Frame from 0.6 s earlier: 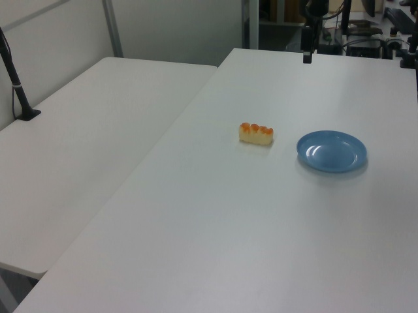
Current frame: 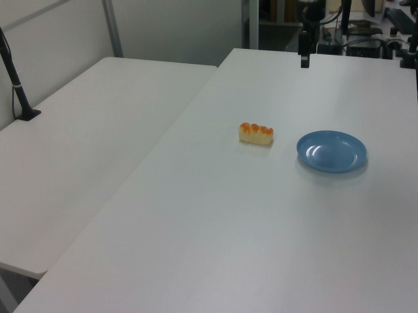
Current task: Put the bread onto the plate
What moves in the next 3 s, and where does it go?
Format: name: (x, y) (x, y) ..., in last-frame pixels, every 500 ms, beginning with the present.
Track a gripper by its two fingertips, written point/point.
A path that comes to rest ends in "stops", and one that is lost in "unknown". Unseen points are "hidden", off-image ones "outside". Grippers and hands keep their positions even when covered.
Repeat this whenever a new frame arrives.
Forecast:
yellow bread with orange top: (256, 134) (256, 134) (256, 134) (256, 134) (258, 132) (288, 119) (315, 113)
gripper: (311, 54)/(305, 67) (286, 61)/(274, 71) (254, 101)/(242, 113) (256, 121)/(247, 135) (257, 126)/(254, 133) (287, 103)/(286, 108) (328, 126)/(329, 131)

